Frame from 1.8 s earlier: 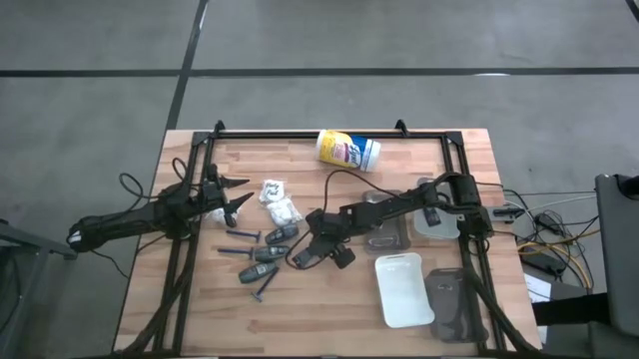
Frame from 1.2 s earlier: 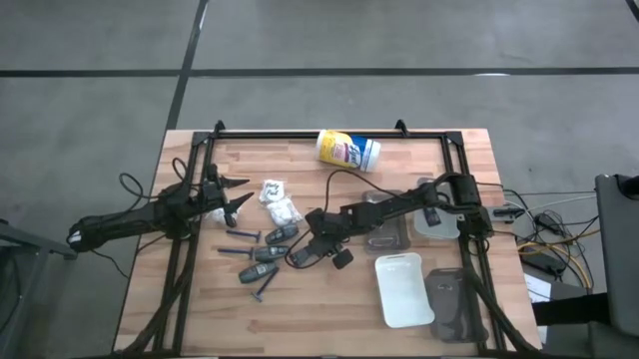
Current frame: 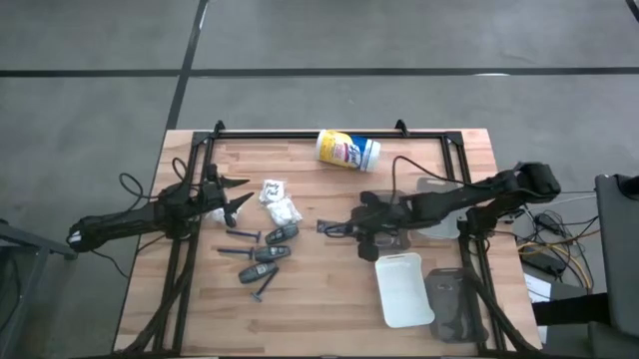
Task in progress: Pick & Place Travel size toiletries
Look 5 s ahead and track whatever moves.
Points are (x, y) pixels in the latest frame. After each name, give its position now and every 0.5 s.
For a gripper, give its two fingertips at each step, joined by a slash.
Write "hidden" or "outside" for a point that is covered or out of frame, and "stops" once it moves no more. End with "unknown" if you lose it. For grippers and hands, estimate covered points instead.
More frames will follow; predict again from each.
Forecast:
dark gray sachet: (329, 227) (353, 204) (379, 196) (412, 196) (426, 194) hidden hidden hidden hidden hidden hidden
robot's right gripper: (346, 233)/(346, 226) (366, 217)/(370, 212) (391, 211)/(396, 207) (414, 207)/(421, 205) (425, 207)/(434, 206) (425, 208)/(435, 208) (425, 208)/(432, 208) (414, 201)/(424, 200) (391, 194)/(402, 189) (366, 201)/(377, 188) (347, 222)/(354, 203)

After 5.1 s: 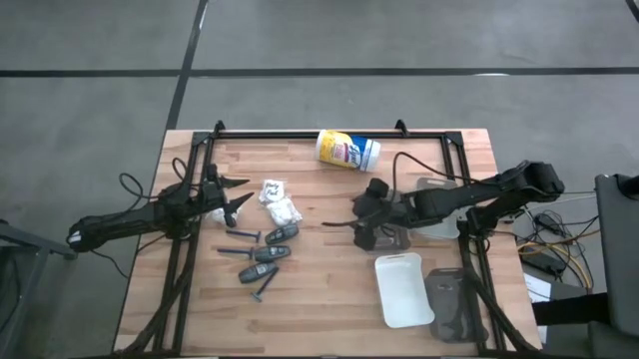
large white plastic packet: (284, 211) (284, 211) (284, 211) (284, 211) (284, 211) (284, 211) (287, 211) (297, 208) (304, 208) (305, 213) (307, 216)
robot's left gripper: (249, 182)/(253, 194) (249, 182)/(253, 194) (249, 182)/(253, 194) (254, 189)/(257, 200) (270, 195)/(272, 207) (282, 200)/(283, 211) (284, 204)/(285, 212) (292, 204)/(292, 204) (302, 203)/(302, 203) (303, 206)/(303, 206) (305, 210)/(305, 210)
robot's right gripper: (346, 222)/(352, 202) (346, 233)/(346, 214) (347, 237)/(347, 222) (348, 233)/(347, 222) (344, 230)/(344, 221) (344, 228)/(344, 223) (344, 226)/(344, 224) (338, 226)/(338, 221) (323, 222)/(324, 215) (309, 216)/(312, 208) (308, 216)/(311, 209)

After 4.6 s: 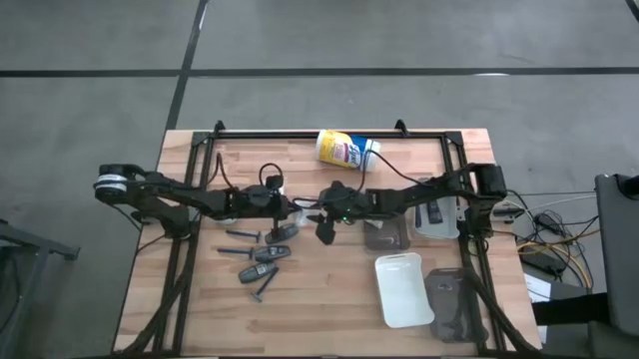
large white plastic packet: (306, 214) (308, 216) (313, 216) (318, 216) (333, 220) (349, 224) (360, 224) (370, 223) (379, 221) (379, 227) (379, 230)
robot's left gripper: (303, 207)/(303, 207) (306, 211)/(306, 211) (306, 212)/(306, 213) (304, 206)/(305, 217) (292, 203)/(293, 215) stops
robot's right gripper: (307, 216)/(311, 208) (310, 216)/(312, 211) (313, 214)/(314, 214) (325, 212)/(325, 212) (340, 209)/(340, 209) (355, 219)/(355, 219) (378, 219)/(378, 219) (389, 217)/(389, 217) (389, 225)/(389, 225) (389, 231)/(389, 231) (389, 231)/(389, 230)

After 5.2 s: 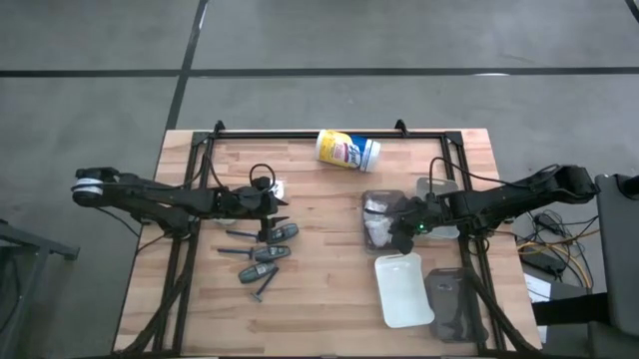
small white printed packet: (273, 190) (273, 190) (273, 190) (273, 190) (274, 190) (277, 193) (288, 203) (300, 214) (307, 222) (309, 226) (310, 231)
robot's left gripper: (289, 203)/(290, 215) (284, 196)/(287, 207) (273, 192)/(278, 202) (271, 190)/(277, 200) (274, 195)/(276, 199) (279, 196)/(279, 197) (287, 197)/(288, 197) (302, 210)/(302, 211) (303, 231)/(303, 232) stops
robot's right gripper: (388, 232)/(390, 229) (383, 230)/(387, 222) (377, 213)/(381, 205) (378, 211)/(380, 206) (378, 210)/(379, 207) (372, 206)/(373, 204) (356, 213)/(358, 206) (337, 222)/(340, 209) (320, 225)/(322, 210) (316, 236)/(316, 224) (319, 231)/(319, 231)

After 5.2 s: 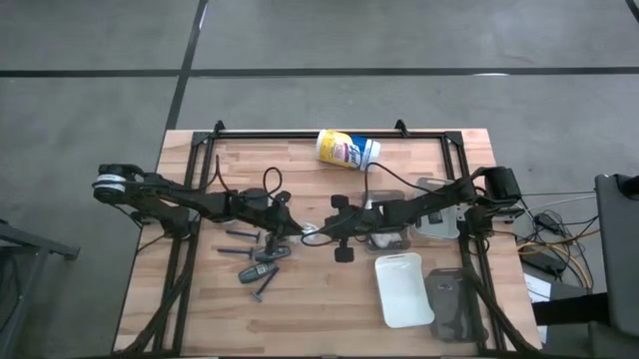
small white printed packet: (310, 232) (317, 232) (330, 232) (358, 215) (377, 204) (379, 208) stops
robot's left gripper: (306, 230)/(306, 231) (307, 223)/(306, 230) (307, 223)/(305, 231) (306, 223)/(305, 232) (306, 223)/(305, 231) (306, 223)/(305, 232) (306, 223)/(305, 231) (306, 223)/(305, 231) (305, 224)/(304, 232) (298, 224)/(297, 232) (274, 212)/(274, 220)
robot's right gripper: (320, 232)/(320, 232) (323, 231)/(323, 231) (340, 227)/(340, 227) (369, 211)/(369, 211) (391, 200)/(391, 200) (401, 204)/(401, 204) (398, 205)/(399, 203) (393, 218)/(398, 210) (383, 227)/(387, 216) (386, 223)/(390, 214) (383, 214)/(386, 207)

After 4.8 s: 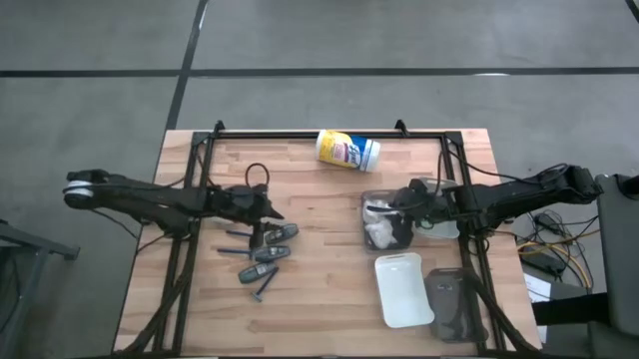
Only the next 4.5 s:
robot's left gripper: (284, 217)/(284, 225) (259, 216)/(260, 223) (253, 208)/(255, 216) (252, 205)/(252, 213) (241, 204)/(238, 212) (233, 204)/(231, 212) (233, 206)/(230, 214) (235, 210)/(232, 218) (236, 212)/(233, 219) (240, 217)/(240, 217)
robot's right gripper: (385, 216)/(388, 207) (379, 213)/(381, 207) (370, 215)/(370, 212) stops

